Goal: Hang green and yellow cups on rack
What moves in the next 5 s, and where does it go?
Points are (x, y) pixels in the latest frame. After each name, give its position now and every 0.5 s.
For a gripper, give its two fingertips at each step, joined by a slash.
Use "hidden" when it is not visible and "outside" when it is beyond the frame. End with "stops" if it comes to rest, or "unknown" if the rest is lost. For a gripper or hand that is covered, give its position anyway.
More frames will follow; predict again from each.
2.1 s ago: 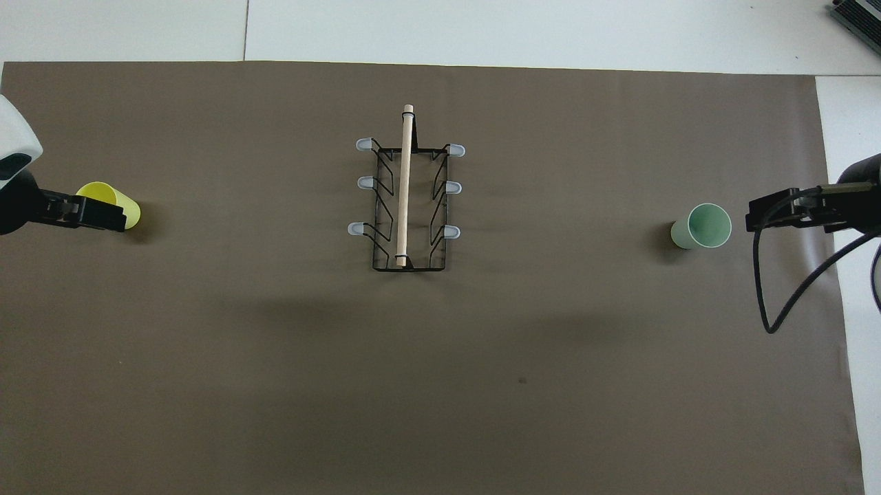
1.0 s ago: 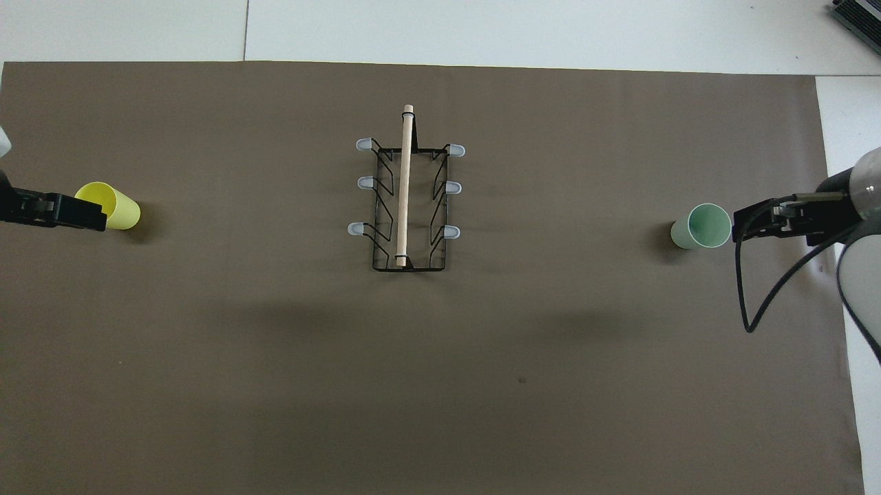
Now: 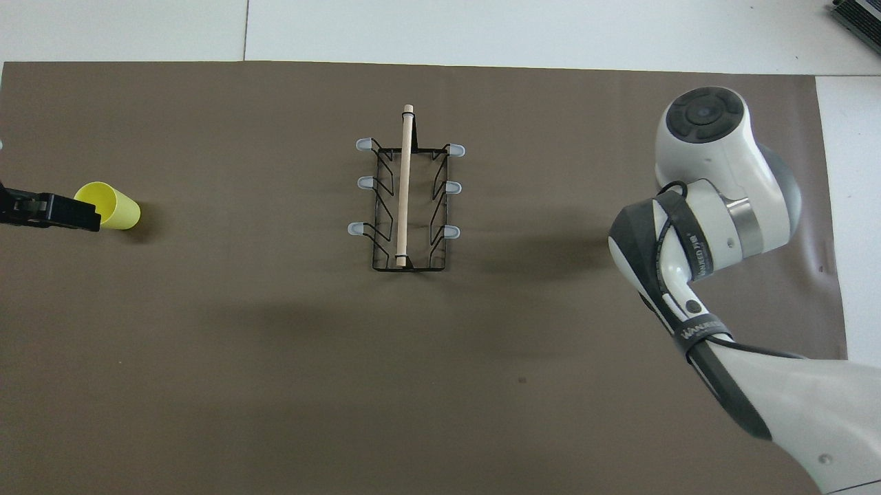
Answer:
green cup: hidden (702, 227) (702, 227) (702, 227) (702, 227) (704, 226) (706, 224) (670, 219) (655, 208) (630, 192) (578, 168)
robot's left gripper: (88, 221)/(14, 217) (63, 220)/outside (63, 222)/outside (65, 223)/outside (65, 227)/outside (26, 195)/outside (34, 169)/outside (70, 153)/(41, 195) (81, 166)/(66, 212) (70, 177)/(73, 225) (68, 186)/(85, 230)
robot's right gripper: (701, 196)/(661, 234) (674, 185)/(673, 235) (679, 199)/(686, 247) (687, 202)/(694, 249) (696, 199)/(703, 245) (704, 207)/(707, 242) (704, 199)/(698, 235) (697, 208)/(680, 243) (656, 192)/(633, 223) (604, 150)/(578, 175) (577, 151)/(551, 175)

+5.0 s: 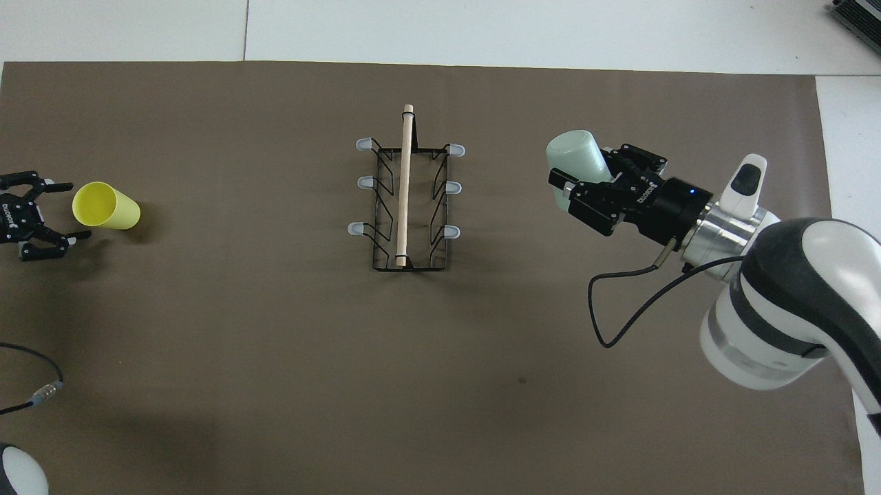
green cup: (578, 168) (513, 198) (471, 209) (460, 205) (456, 203) (456, 203) (447, 223) (446, 223) (449, 226) (451, 235) (448, 235)
yellow cup: (106, 206) (106, 206) (106, 206) (106, 206) (106, 206) (109, 201) (98, 189) (77, 177) (53, 172) (73, 168) (131, 174)
robot's left gripper: (68, 186)/(85, 230) (75, 186)/(96, 229) (75, 198)/(100, 238) (83, 206)/(113, 238) (99, 191)/(134, 219) (107, 188)/(142, 216) (105, 178)/(131, 199) (84, 163)/(112, 187) (58, 154)/(85, 187) (75, 149)/(93, 189) (126, 151)/(132, 194)
robot's right gripper: (577, 151)/(551, 175) (500, 188)/(470, 212) (473, 192)/(442, 218) (460, 182)/(430, 211) (460, 182)/(429, 211) (458, 182)/(428, 212) (449, 203)/(421, 231) (448, 202)/(421, 230) (453, 205)/(423, 234) (465, 200)/(427, 236) (533, 158)/(489, 195)

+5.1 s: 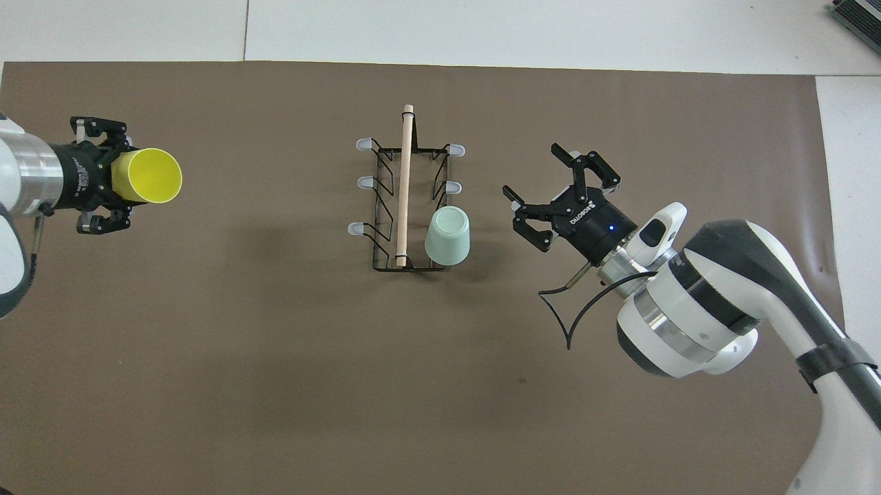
yellow cup: (146, 176) (192, 184) (223, 191) (250, 198) (278, 200) (323, 207) (343, 227) (355, 234) (363, 235) hidden hidden
robot's left gripper: (139, 153)/(141, 196) (184, 153)/(175, 195) (224, 166)/(208, 206) (262, 174)/(238, 211) (295, 173)/(266, 206) (340, 188)/(310, 217) (351, 206)/(321, 233) (366, 213)/(326, 247) (383, 205)/(336, 245) (342, 214)/(289, 253) (257, 195)/(187, 224)
robot's right gripper: (549, 149)/(505, 188) (603, 122)/(562, 167) (650, 113)/(607, 160) (712, 126)/(676, 178) (770, 143)/(725, 190) (791, 188)/(727, 208) (825, 232)/(752, 235) (862, 245)/(783, 247) (853, 243)/(775, 245) stops

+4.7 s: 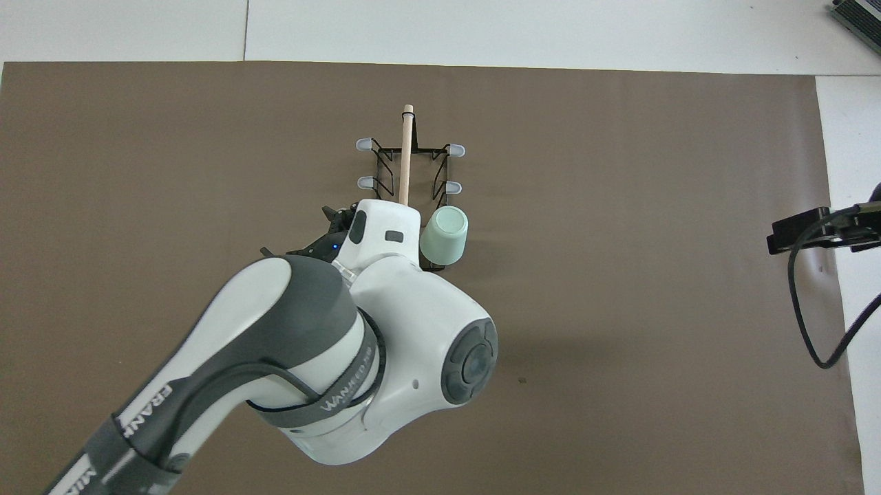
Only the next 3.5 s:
robot's left gripper: (310, 208)/(252, 245) (213, 195)/(137, 217) (171, 194)/(101, 205) (113, 196)/(38, 202) (122, 212)/(45, 214) (116, 219)/(39, 221) (104, 220)/(26, 223) (101, 224)/(21, 226)
robot's right gripper: (853, 243)/(776, 245) (854, 243)/(776, 245) (854, 243)/(776, 245) (854, 240)/(776, 242) (853, 213)/(775, 215) (861, 214)/(783, 215) stops

